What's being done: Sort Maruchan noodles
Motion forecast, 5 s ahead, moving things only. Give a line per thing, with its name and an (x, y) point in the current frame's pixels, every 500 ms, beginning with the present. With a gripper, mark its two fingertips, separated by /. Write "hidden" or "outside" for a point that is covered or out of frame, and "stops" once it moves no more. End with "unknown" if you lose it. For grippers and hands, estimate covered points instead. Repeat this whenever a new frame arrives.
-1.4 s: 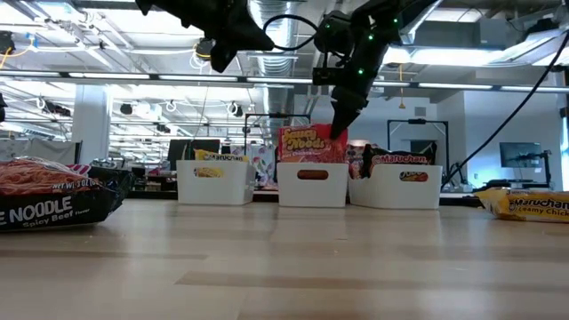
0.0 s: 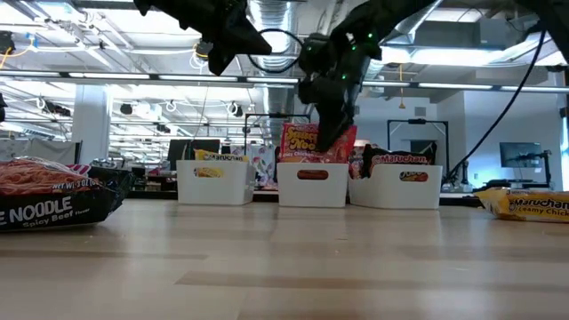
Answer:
robot's left gripper: (270, 51)/(270, 51) (270, 52)/(270, 52) (270, 51)/(270, 51) (270, 52)/(270, 52) (268, 56)/(268, 56) (259, 66)/(260, 62) (250, 74)/(255, 57) (192, 47)/(196, 27) (98, 62)/(99, 41) (52, 96)/(42, 71) (64, 143)/(54, 121)
robot's right gripper: (317, 149)/(320, 152) (315, 153)/(318, 156) (304, 139)/(308, 143) (302, 158)/(306, 160) (307, 145)/(311, 147) (322, 121)/(325, 125) (340, 93)/(342, 98) (356, 47)/(358, 54) (366, 29)/(370, 38) outside/(380, 4) outside

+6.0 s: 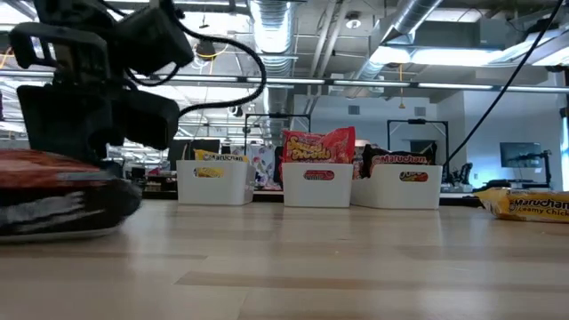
black Fire Noodle packet: (41, 196) (46, 199) (61, 198) (65, 194) (60, 194) (106, 193) (159, 199) (180, 206) (180, 206) (225, 208) (283, 211)
robot's left gripper: (49, 218)/(40, 191) (72, 167)/(71, 166) (111, 129)/(111, 129) (108, 122)/(108, 122) (101, 121)/(101, 121) (142, 120)/(142, 120) (253, 94)/(253, 94) (120, 139)/(120, 139) (135, 162)/(135, 162) (149, 200)/(149, 200) (220, 206)/(220, 206)
robot's right gripper: outside outside outside outside outside outside/(350, 21) outside/(350, 22) (382, 39)/(376, 71) (341, 87)/(347, 109) (358, 128)/(366, 142) (404, 124)/(412, 141)

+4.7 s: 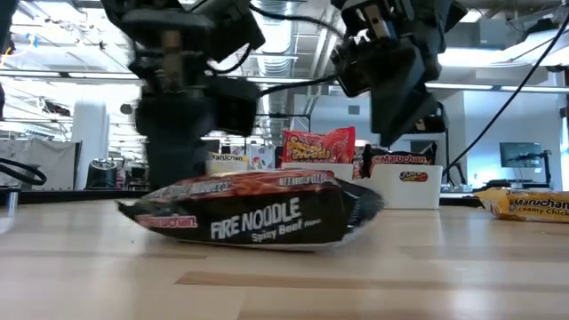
black Fire Noodle packet: (254, 210) (302, 212) (318, 213) (318, 213) (312, 213) (312, 209) (341, 179) (376, 141) (393, 126) (398, 129) (391, 148)
robot's left gripper: (185, 197)/(185, 197) (227, 187)/(227, 187) (221, 95)/(221, 95) (223, 30)/(223, 30) (209, 26)/(209, 26) (198, 39)/(198, 39) (189, 49)/(189, 49) (197, 60)/(197, 60) (208, 76)/(208, 76) (211, 85)/(211, 85) (211, 87)/(211, 87)
robot's right gripper: (375, 129)/(385, 144) (416, 121)/(422, 140) (381, 106)/(390, 140) (344, 114)/(354, 143) (347, 190)/(359, 215) (350, 210)/(356, 222) (348, 159)/(348, 160) (373, 101)/(373, 101) (396, 98)/(396, 98) (399, 98)/(399, 98) (395, 134)/(395, 134)

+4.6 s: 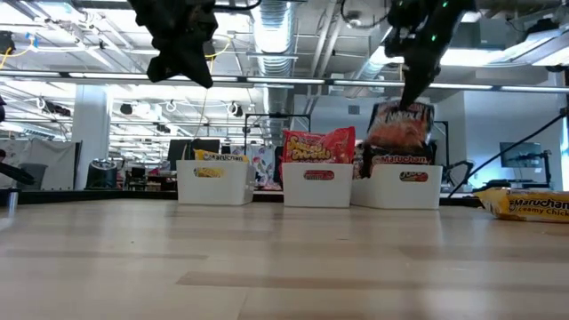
black Fire Noodle packet: (399, 130) (389, 153) (386, 159) (388, 160) (389, 160) (389, 160) (389, 161) (390, 162) (391, 165) (392, 170) (393, 175)
robot's right gripper: (399, 107)/(399, 107) (389, 136)/(389, 135) (389, 145)/(389, 145) (396, 143)/(396, 143) (400, 122)/(401, 123) (408, 131)/(408, 132) (412, 161)/(412, 161) (408, 159)/(408, 159) (371, 136)/(372, 136) (375, 161)/(376, 161) (376, 171)/(377, 171)

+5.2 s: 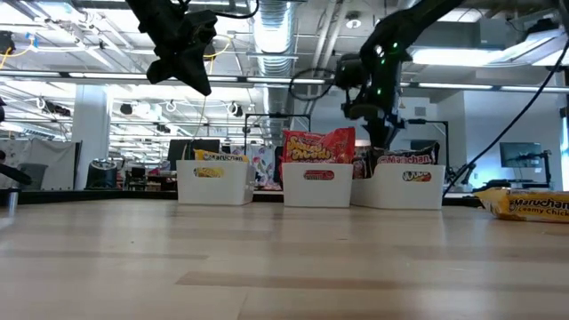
black Fire Noodle packet: (405, 172) (405, 172) (405, 172) (392, 172) stops
robot's left gripper: (209, 94)/(209, 94) (208, 94)/(208, 94) (202, 97)/(202, 97) (203, 97)/(203, 97) (197, 100)/(197, 100) (197, 98)/(197, 98) (193, 93)/(193, 93) (187, 90)/(187, 90) (183, 88)/(183, 88) stops
robot's right gripper: (376, 162)/(377, 162) (416, 129)/(417, 129) (447, 165)/(448, 165) (440, 171)/(441, 171) (439, 155)/(441, 155) (436, 121)/(437, 122) (482, 96)/(492, 103) outside outside outside outside

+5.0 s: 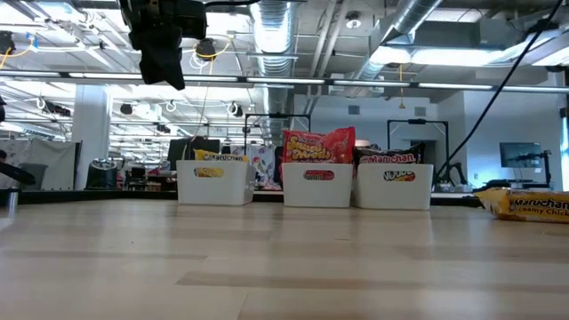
yellow Maruchan ramen packet: hidden hidden (560, 198) (473, 145) (365, 77) (315, 59) (307, 72) (313, 77) (316, 76) (306, 79) (305, 78)
robot's left gripper: (182, 86)/(182, 86) (182, 87)/(182, 87) (169, 86)/(169, 79) (192, 67)/(196, 46) (219, 43)/(224, 19) (235, 39)/(241, 11) (266, 60)/(273, 35) (280, 74)/(287, 50) (288, 72)/(294, 46) (289, 81)/(295, 56) (291, 73)/(292, 64)
robot's right gripper: outside outside outside outside (373, 45)/(373, 45) (324, 59)/(324, 59) (320, 69)/(320, 70) (320, 74)/(320, 74) (321, 77)/(321, 77) (315, 72)/(315, 72) (313, 72)/(313, 72)

